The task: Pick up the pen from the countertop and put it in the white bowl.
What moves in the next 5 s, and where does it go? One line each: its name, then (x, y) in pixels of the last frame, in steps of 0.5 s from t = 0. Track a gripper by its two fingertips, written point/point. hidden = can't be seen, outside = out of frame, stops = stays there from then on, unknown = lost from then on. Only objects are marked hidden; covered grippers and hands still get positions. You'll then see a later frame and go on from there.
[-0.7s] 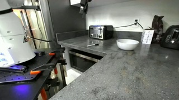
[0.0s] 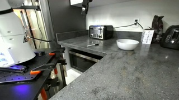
white pen with black cap: (93, 45) (93, 45) (93, 45) (93, 45) (93, 45) (93, 45) (94, 43) (102, 37) (109, 33) (111, 33) (113, 33)
gripper: (84, 16)/(84, 19) (95, 27)/(91, 27) (98, 37)/(93, 35) (100, 42)/(94, 40) (99, 46)/(95, 43) (98, 45)/(97, 45) (98, 44)/(97, 43) (107, 35)/(106, 34) (114, 30)/(113, 30) (115, 27)/(114, 27) (116, 27)/(115, 28)

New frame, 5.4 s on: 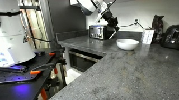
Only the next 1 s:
white pen with black cap: (114, 34) (118, 35) (122, 36)
gripper: (118, 30)/(117, 30) (122, 30)/(121, 31) (126, 32)/(125, 33)

